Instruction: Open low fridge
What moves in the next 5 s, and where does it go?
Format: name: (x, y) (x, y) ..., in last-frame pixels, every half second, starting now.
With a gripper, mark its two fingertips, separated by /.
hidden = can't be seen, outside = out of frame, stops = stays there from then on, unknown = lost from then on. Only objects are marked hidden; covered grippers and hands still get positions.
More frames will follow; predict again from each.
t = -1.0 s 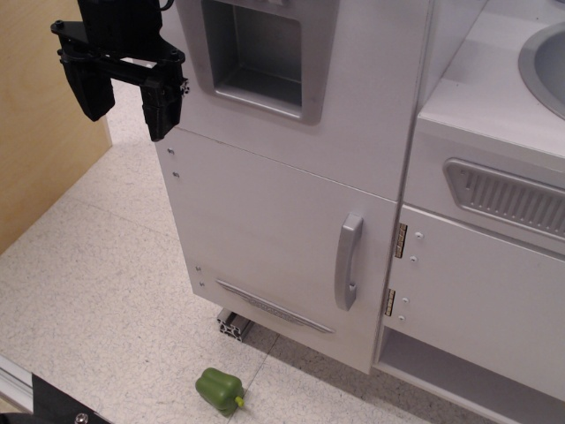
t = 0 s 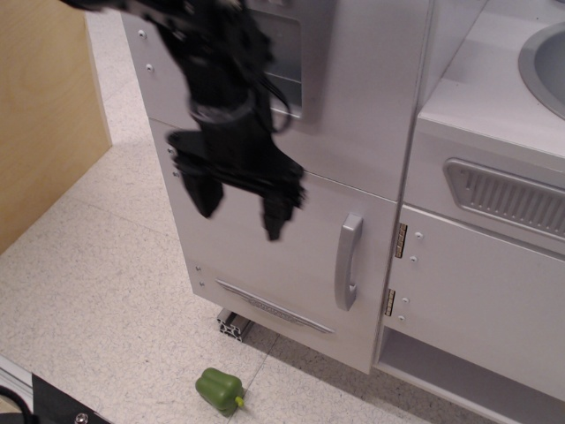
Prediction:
white lower fridge door: (276, 248) (276, 248) (276, 248) (273, 252) (268, 257) (259, 267) (257, 269) (257, 269) (257, 269) (231, 277) (190, 289)
black robot gripper: (207, 217)/(273, 240) (290, 255)/(354, 285) (308, 248)/(367, 276) (304, 266)/(348, 287) (305, 288)/(325, 298) (271, 282)/(298, 299) (223, 220)/(285, 254) (273, 217)/(334, 250) (323, 214)/(383, 246) (273, 234)/(325, 267) (213, 251)/(262, 288)

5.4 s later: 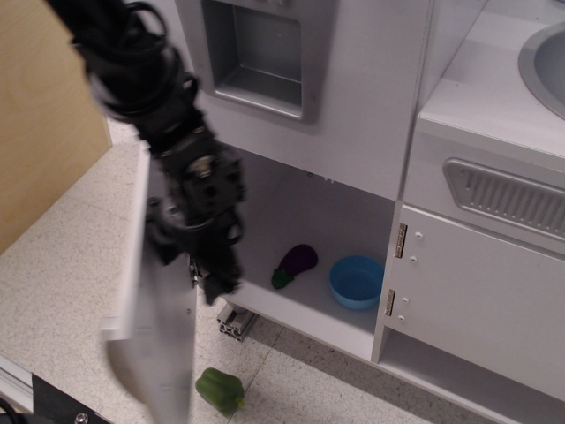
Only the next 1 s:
white lower fridge door: (157, 299) (116, 294) (113, 299)
black robot gripper: (166, 264)/(211, 304) (119, 263)/(160, 303) (117, 263)/(157, 304)

